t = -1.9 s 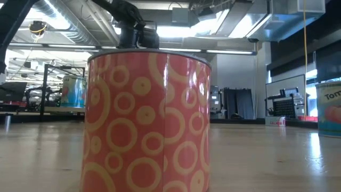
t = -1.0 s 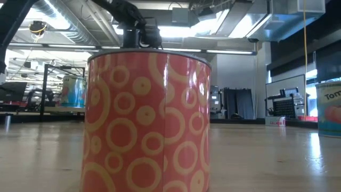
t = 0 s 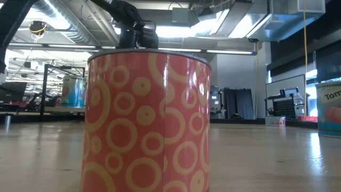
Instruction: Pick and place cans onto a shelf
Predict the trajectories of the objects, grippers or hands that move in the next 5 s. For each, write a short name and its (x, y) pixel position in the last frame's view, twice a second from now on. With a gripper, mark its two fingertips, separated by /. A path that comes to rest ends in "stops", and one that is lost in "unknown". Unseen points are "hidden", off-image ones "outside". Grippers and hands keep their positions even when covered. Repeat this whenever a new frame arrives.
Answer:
robot's left gripper: (121, 87)/(121, 87) (150, 61)/(150, 61) (173, 4)/(173, 4) outside outside outside outside outside stops
robot's right gripper: outside outside outside outside outside outside outside outside outside outside (335, 88)/(335, 88)

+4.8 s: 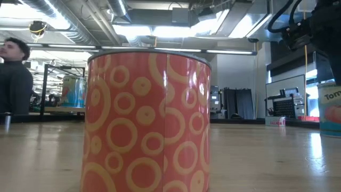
tomato can: (340, 109) (327, 99) (314, 90) (282, 78) (245, 86) (221, 105) stops
robot's right gripper: outside (335, 88)/(335, 88) (327, 68)/(327, 68) (283, 48)/(283, 48) (227, 51)/(227, 51) (222, 78)/(222, 78) (223, 76)/(220, 77) outside outside outside outside

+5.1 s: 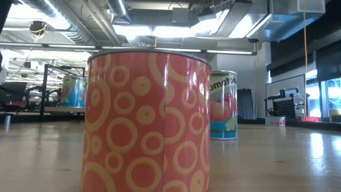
tomato can: (219, 105) (219, 105) (219, 105) (219, 105) (219, 105) (211, 89) (201, 69) (191, 49) (172, 43) (160, 41) hidden
robot's left gripper: outside (213, 15)/(210, 14) (220, 48)/(216, 48) (219, 51)/(217, 50) (208, 77)/(206, 77) (208, 77)/(208, 77) (218, 57)/(218, 57) (190, 27)/(190, 27) (163, 14)/(163, 14) (157, 30)/(157, 30) (127, 42)/(127, 42)

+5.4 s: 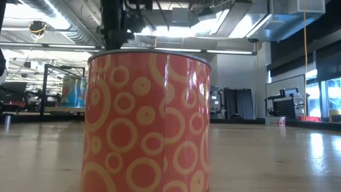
robot's left gripper: (115, 63)/(115, 63) (116, 75)/(116, 75) (113, 77)/(113, 77) (112, 79)/(112, 79) (111, 78)/(112, 79) (122, 57)/(122, 57) (140, 6)/(141, 6) outside outside outside outside

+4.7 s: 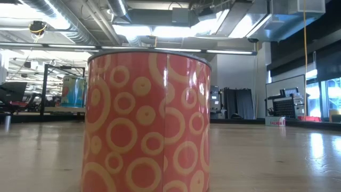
red can with yellow rings: (147, 129) (147, 129) (147, 129) (147, 129) (147, 129) (153, 129) (155, 129) (156, 129) (157, 129) (155, 126) (141, 122)
robot's left gripper: outside outside (122, 9)/outside (133, 51)/(129, 40) (139, 67)/(137, 60) (135, 87)/(133, 81) (144, 79)/(142, 71) (145, 85)/(145, 77) (150, 79)/(151, 70) (151, 82)/(151, 73) (147, 100)/(148, 93)

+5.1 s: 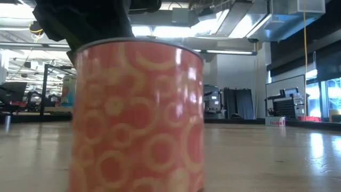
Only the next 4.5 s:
red can with yellow rings: (137, 122) (153, 98) (131, 30) (152, 22) (153, 38) (146, 54) (141, 74) (138, 92) (136, 100) (139, 101)
robot's left gripper: (145, 103)/(145, 98) (157, 95)/(157, 95) (141, 34)/(141, 34) (150, 19)/(150, 19) (149, 33)/(149, 33) (145, 48)/(145, 48) (143, 71)/(143, 71) (137, 85)/(137, 85) (135, 94)/(135, 94) (135, 94)/(137, 94)

